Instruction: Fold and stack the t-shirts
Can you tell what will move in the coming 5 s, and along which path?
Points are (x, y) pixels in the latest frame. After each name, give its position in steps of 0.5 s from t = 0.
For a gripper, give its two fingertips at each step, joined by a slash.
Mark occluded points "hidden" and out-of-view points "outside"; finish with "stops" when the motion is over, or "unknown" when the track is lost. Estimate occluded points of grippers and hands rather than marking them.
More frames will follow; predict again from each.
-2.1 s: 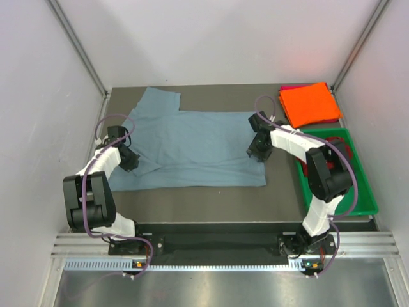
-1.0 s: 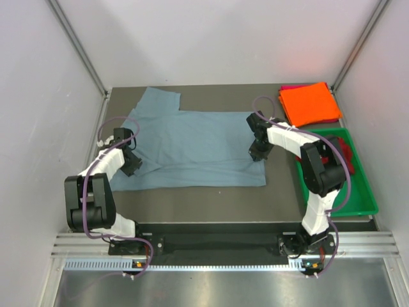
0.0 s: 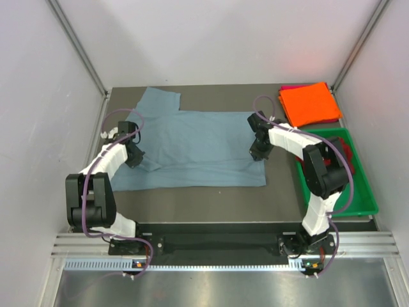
robot's left gripper: (139, 163)/(139, 163) (138, 151)/(138, 151) (141, 144)/(141, 144) (143, 138)/(143, 138) (143, 137)/(143, 137) (144, 132)/(144, 132) (135, 135)/(141, 132) (132, 163)/(134, 161) (130, 178)/(131, 177) (117, 183)/(118, 182) (108, 167)/(113, 163)
robot's right gripper: (257, 159)/(257, 159) (258, 157)/(258, 157) (261, 154)/(261, 154) (262, 153)/(262, 153) (263, 151)/(263, 151) (263, 149)/(263, 149) (261, 145)/(265, 147) (261, 171)/(265, 172) (259, 177)/(262, 178) (261, 171)/(265, 172) (255, 171)/(258, 172)

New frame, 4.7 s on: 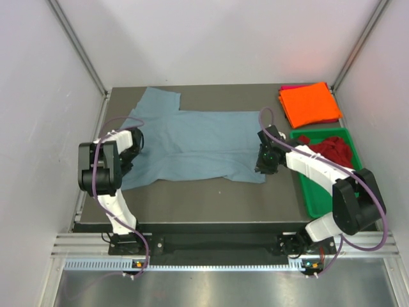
robot's left gripper: (114, 181)/(116, 180) (107, 167)/(112, 162) (119, 189)/(124, 182) (120, 183)/(120, 183) (115, 183)/(115, 183) (113, 182)/(113, 182) (107, 154)/(112, 150) (138, 139)/(144, 135) (147, 139)/(155, 136) (148, 142)/(154, 139) (153, 138)/(154, 138)
robot's right gripper: (257, 170)/(260, 172) (255, 172)/(258, 174) (256, 174)/(260, 175) (258, 177)/(262, 178) (261, 179)/(263, 180) (267, 183)/(267, 183) (262, 172)/(266, 172) (246, 144)/(251, 142) (250, 156)/(256, 152) stops

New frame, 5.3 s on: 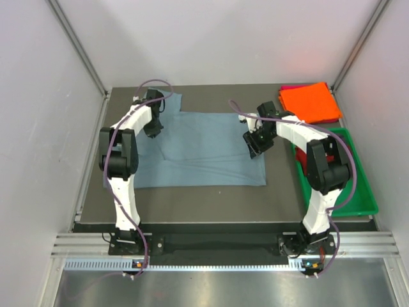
robot's left gripper: (153, 137)/(153, 137) (150, 139)/(154, 138) (154, 141)/(154, 141) (156, 136)/(156, 136) (156, 133)/(156, 133) (153, 134)/(153, 134) (151, 134)/(151, 134) (151, 134)/(153, 134) (148, 134)/(157, 132) (143, 150)/(150, 146) (115, 166)/(119, 161)
robot's right gripper: (252, 157)/(258, 153) (253, 158)/(259, 154) (253, 158)/(259, 154) (258, 156)/(258, 156) (260, 156)/(260, 156) (264, 155)/(264, 155) (265, 152)/(265, 152) (263, 149)/(266, 148) (262, 159)/(266, 161) (257, 172)/(257, 172) (259, 175)/(259, 175)

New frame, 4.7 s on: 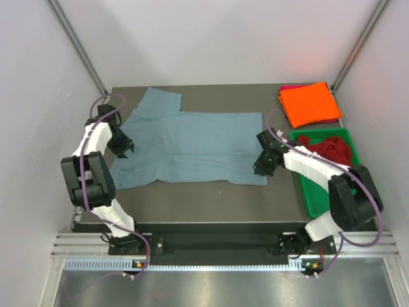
blue-grey t-shirt: (187, 144) (187, 144) (187, 144) (187, 144) (187, 144) (187, 145) (187, 145) (187, 145) (188, 145) (194, 149) (194, 149)
robot's left gripper: (129, 157)/(134, 152) (115, 178)/(118, 174) (116, 181)/(118, 178) (110, 179)/(111, 178) (97, 167)/(101, 163) (135, 148)/(141, 145) (148, 148)/(153, 145) (150, 149)/(155, 146) (146, 149)/(152, 146) (138, 149)/(144, 146) (130, 141)/(134, 138)
robot's right gripper: (256, 172)/(256, 172) (261, 174)/(261, 174) (262, 173)/(262, 173) (262, 173)/(262, 173) (269, 176)/(269, 176) (266, 177)/(269, 179) (265, 178)/(269, 181) (264, 181)/(268, 184) (269, 183)/(269, 183) (279, 186)/(279, 186) (256, 156)/(263, 158)

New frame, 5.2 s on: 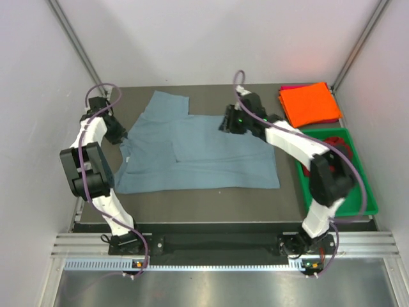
robot's left gripper: (123, 141)/(127, 138) (130, 137)/(134, 133) (131, 140)/(135, 137) (133, 141)/(134, 140) (134, 138)/(134, 138) (124, 140)/(128, 138) (129, 139)/(131, 137) (132, 145)/(137, 142) (133, 142)/(136, 139) (133, 141)/(136, 139) (136, 140)/(136, 140)
robot's right gripper: (220, 129)/(226, 130) (173, 129)/(179, 128) (166, 142)/(172, 140) (166, 142)/(170, 140) (165, 143)/(167, 143) (170, 143)/(170, 143) stops

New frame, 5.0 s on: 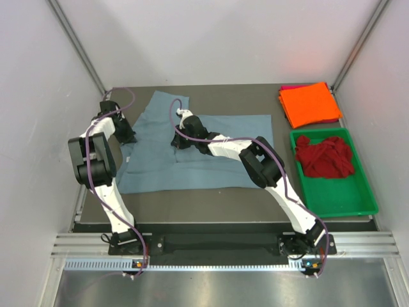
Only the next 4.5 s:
robot's left gripper: (136, 141)/(136, 141) (137, 138)/(137, 138) (138, 131)/(138, 131) (140, 130)/(140, 130) (132, 129)/(139, 125) (121, 140)/(121, 140) (137, 174)/(137, 174) (127, 175)/(127, 175) (135, 146)/(137, 145) (153, 161)/(155, 160)
robot's right gripper: (171, 145)/(171, 145) (172, 142)/(172, 142) (175, 141)/(175, 141) (177, 139)/(177, 139) (178, 140)/(179, 140) (202, 129)/(205, 129) (223, 156)/(225, 156) (233, 158)/(235, 158) (255, 168)/(257, 168) (268, 184)/(269, 185)

